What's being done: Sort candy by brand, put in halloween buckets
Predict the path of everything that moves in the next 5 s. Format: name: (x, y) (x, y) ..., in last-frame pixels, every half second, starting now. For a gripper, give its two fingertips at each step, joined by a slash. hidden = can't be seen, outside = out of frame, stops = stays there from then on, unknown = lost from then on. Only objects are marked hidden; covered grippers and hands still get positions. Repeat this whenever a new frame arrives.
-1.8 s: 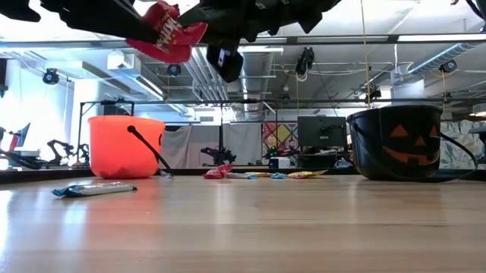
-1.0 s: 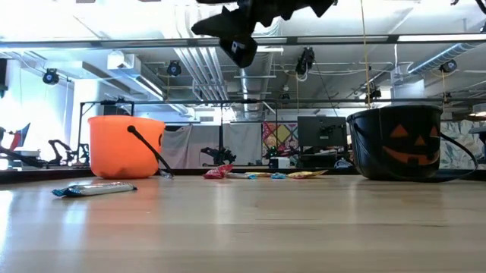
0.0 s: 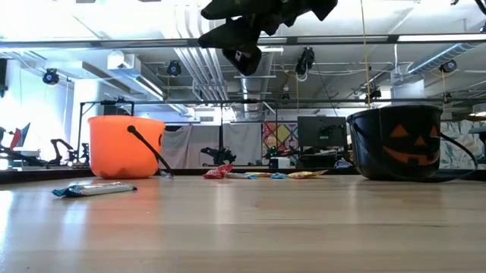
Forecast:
white Hershey's bar: (95, 189) (95, 189) (95, 189) (101, 188) (108, 188) (114, 189) (128, 191) (154, 190) (159, 190) (160, 188) (160, 182)
robot's left gripper: outside outside outside outside outside outside outside outside (82, 11)/(73, 4) (117, 113)/(116, 113) (120, 170)/(120, 170)
robot's right gripper: (206, 16)/(202, 39) (182, 59)/(184, 70) (114, 134)/(120, 135) (97, 188)/(100, 177) (127, 198)/(129, 193) (134, 204)/(134, 203) (145, 193)/(145, 193) (177, 169)/(177, 169) (208, 120)/(208, 120) (223, 154)/(223, 154) (228, 160)/(228, 160)

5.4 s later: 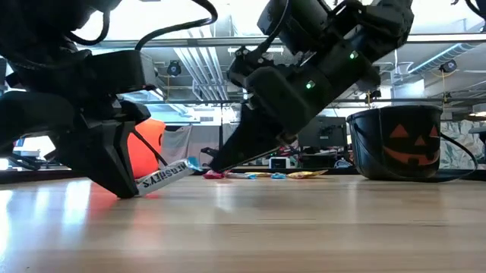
white Hershey's bar: (161, 177) (161, 177) (161, 177) (166, 173) (186, 155) (192, 99) (191, 74) (188, 70) (160, 77) (139, 100) hidden
robot's left gripper: (128, 201)/(128, 201) (125, 205)/(125, 205) (126, 206)/(126, 206) (139, 189)/(137, 190) (158, 116)/(152, 120) (176, 73)/(170, 70) (184, 88)/(181, 88) (181, 88)/(181, 88) (135, 87)/(135, 87) (120, 98)/(121, 98) (119, 120)/(119, 120)
robot's right gripper: (213, 170)/(216, 170) (178, 170)/(189, 171) (162, 178)/(171, 184) (167, 182)/(167, 182) (200, 166)/(200, 166) (201, 99)/(201, 99) (196, 77)/(196, 77) (201, 84)/(205, 85) (240, 78)/(247, 80) (246, 107)/(251, 102) (252, 124)/(257, 122)

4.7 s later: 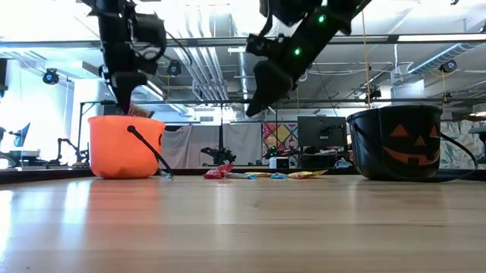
red Skittles packet: (218, 172) (218, 172) (218, 172) (218, 172) (218, 172) (218, 172) (218, 172) (219, 172) (221, 173) (222, 170) (204, 130)
robot's left gripper: (125, 111)/(125, 111) (119, 120)/(119, 120) (116, 121)/(117, 122) (103, 118)/(103, 118) (122, 116)/(122, 116) (120, 115)/(121, 118) (142, 77)/(144, 76) (147, 61)/(148, 59) (152, 65)/(153, 62) (153, 70)/(155, 68) (158, 72)/(156, 68)
robot's right gripper: (249, 115)/(254, 111) (255, 127)/(260, 126) (255, 128)/(260, 126) (254, 127)/(260, 124) (250, 123)/(255, 121) (248, 122)/(254, 121) (222, 133)/(230, 133) (217, 160)/(225, 158) (222, 168)/(226, 167) (227, 168)/(228, 168) (210, 128)/(211, 128)

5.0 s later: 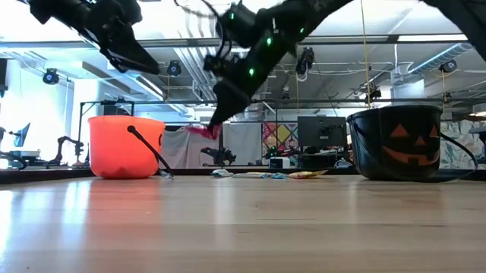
red Skittles packet: (204, 130) (208, 97) (195, 74) (169, 56) (143, 39) hidden hidden hidden hidden hidden hidden
robot's left gripper: (158, 72)/(156, 68) (181, 83)/(181, 77) (204, 86)/(204, 75) (203, 79)/(203, 78) (135, 50)/(135, 49) outside outside outside outside (97, 6)/(91, 8) outside/(98, 1)
robot's right gripper: (210, 128)/(211, 128) (216, 90)/(216, 90) (216, 70)/(216, 70) (213, 66)/(214, 66) (229, 53)/(235, 52) (235, 70)/(242, 68) (238, 82)/(246, 79) (259, 108)/(268, 105) (281, 148)/(288, 147) (295, 172)/(303, 169) (298, 179)/(302, 178)

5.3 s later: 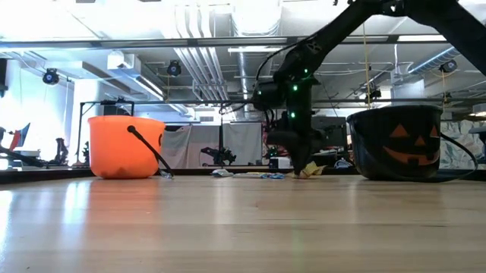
yellow candy packet: (306, 171) (318, 99) (384, 93) hidden hidden hidden hidden hidden hidden hidden hidden
red Skittles packet: hidden hidden hidden hidden hidden hidden hidden hidden (366, 76) (211, 12) (187, 14)
robot's left gripper: outside outside outside (111, 5)/(108, 2) outside outside outside outside outside outside outside
robot's right gripper: (299, 174)/(299, 174) (310, 102)/(311, 102) (371, 93)/(374, 92) (359, 97)/(368, 95) outside outside outside outside (324, 13)/(324, 13) outside outside

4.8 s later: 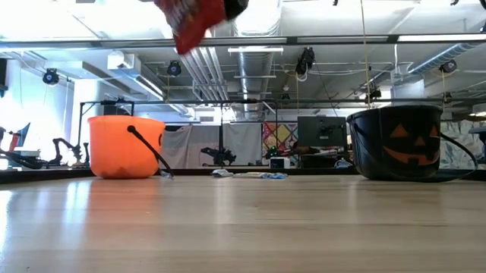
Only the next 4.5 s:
red Skittles packet: (191, 14) (180, 15) hidden hidden hidden hidden hidden hidden hidden hidden
robot's right gripper: outside outside (211, 4)/(203, 16) (210, 36)/(205, 45) (211, 44)/(208, 53) (240, 97)/(247, 98) (252, 162)/(255, 161) (256, 182)/(259, 179) (256, 174)/(256, 174) (240, 147)/(240, 146)

